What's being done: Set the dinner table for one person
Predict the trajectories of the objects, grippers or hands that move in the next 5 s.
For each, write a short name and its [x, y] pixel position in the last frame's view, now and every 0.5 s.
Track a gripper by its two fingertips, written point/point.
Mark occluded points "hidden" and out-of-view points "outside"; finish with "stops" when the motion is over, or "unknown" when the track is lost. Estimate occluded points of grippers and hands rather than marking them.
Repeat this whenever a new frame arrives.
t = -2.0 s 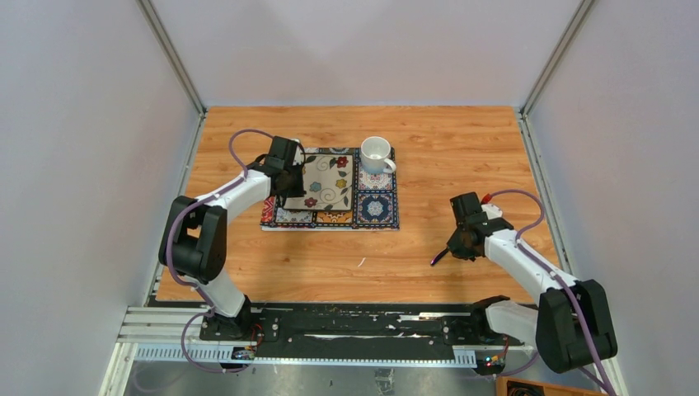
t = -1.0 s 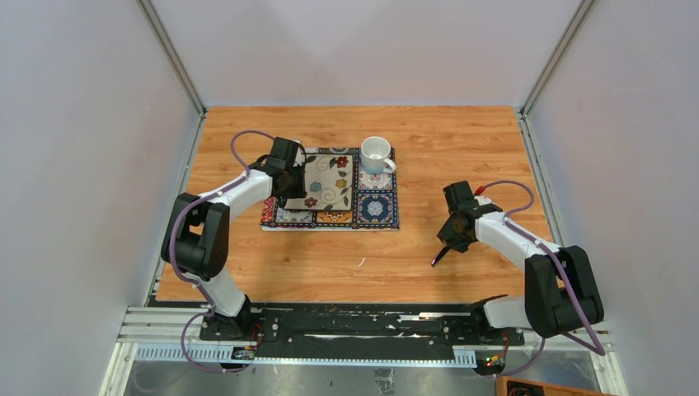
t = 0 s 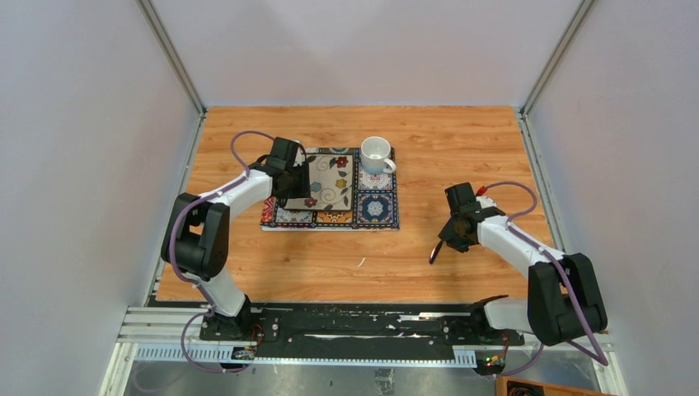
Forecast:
robot's right gripper: [446, 239]/[454, 245] [443, 235]/[451, 240] [441, 232]/[449, 238] [438, 229]/[446, 235] [437, 228]/[445, 233] [435, 229]/[444, 234] [440, 240]/[450, 244] [443, 243]/[444, 244] [444, 244]/[444, 244] [443, 234]/[443, 234] [437, 235]/[448, 239]

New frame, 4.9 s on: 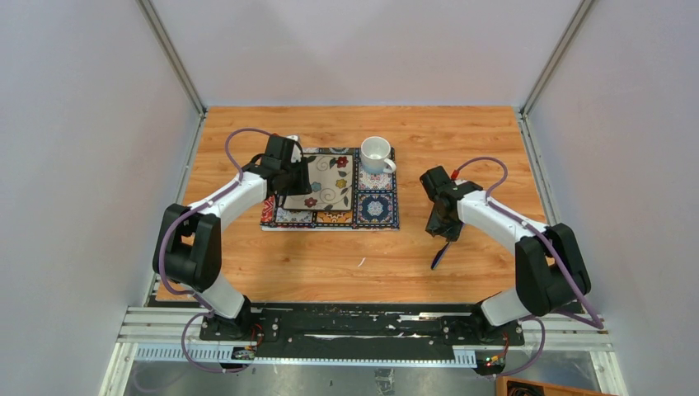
iridescent purple table knife: [450, 241] [450, 241] [450, 241] [450, 240] [448, 240] [447, 238] [445, 234] [446, 234] [446, 232] [443, 231] [439, 230]
robot's right gripper: [436, 234]/[448, 238] [442, 246]/[452, 251] [441, 247]/[451, 251] [441, 247]/[450, 252] [446, 251]/[447, 251] [447, 247]/[447, 247] [450, 247]/[450, 247] [444, 236]/[453, 240] stops

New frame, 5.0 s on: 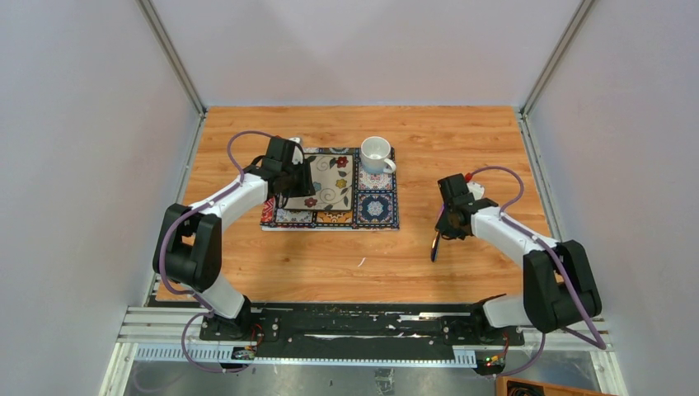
iridescent purple table knife: [439, 230] [439, 230] [433, 224] [428, 222] [424, 220] [420, 219] [415, 218] stops
robot's right gripper: [445, 232]/[445, 232] [434, 229]/[445, 234] [434, 227]/[434, 227] [435, 227]/[435, 227] [420, 222]/[428, 224] [420, 222]/[420, 222] [419, 218]/[419, 218] [414, 217]/[420, 218] [403, 207]/[417, 207] [405, 207]/[416, 207] [411, 207]/[412, 207]

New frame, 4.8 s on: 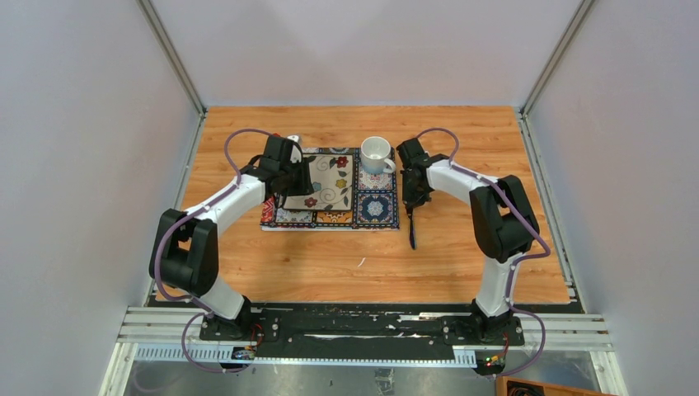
iridescent purple table knife: [411, 217] [411, 217] [413, 219] [410, 220] [401, 218] [389, 218] [382, 214] [374, 207] [369, 202] [363, 194] [363, 191]
robot's right gripper: [411, 207]/[411, 207] [412, 206]/[412, 206] [413, 207]/[413, 207] [414, 207]/[414, 207] [398, 202]/[398, 202] [387, 206]/[387, 206] [380, 203]/[380, 203] [372, 197]/[373, 197] [366, 190]/[366, 190] [360, 185]/[360, 185] [359, 182]/[360, 182]

